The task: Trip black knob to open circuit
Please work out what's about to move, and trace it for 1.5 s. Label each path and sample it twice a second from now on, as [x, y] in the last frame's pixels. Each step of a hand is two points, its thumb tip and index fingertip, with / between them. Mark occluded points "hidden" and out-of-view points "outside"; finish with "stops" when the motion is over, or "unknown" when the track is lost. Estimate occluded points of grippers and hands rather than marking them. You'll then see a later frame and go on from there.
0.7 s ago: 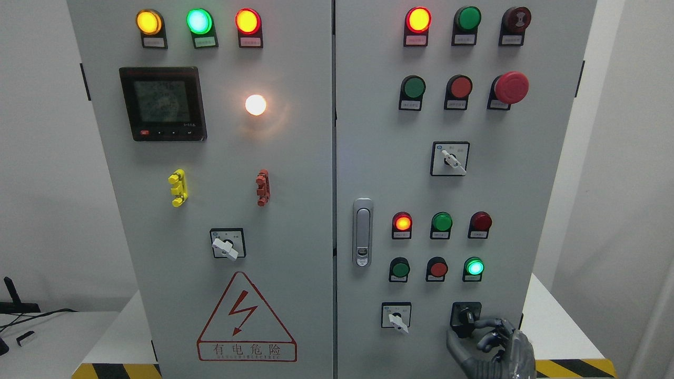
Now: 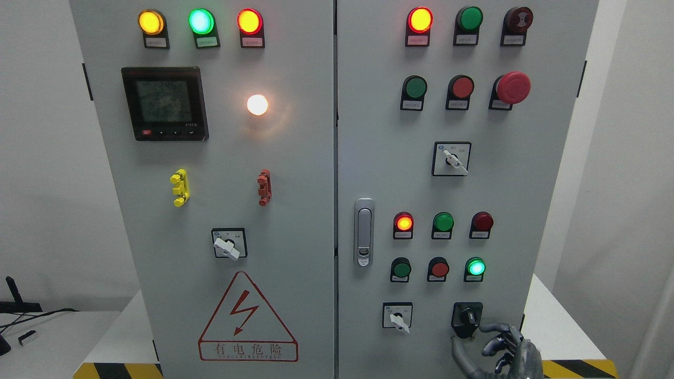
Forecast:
right robot hand: [454, 338]/[481, 327] [462, 355]/[486, 339] [467, 365]/[489, 345] outside

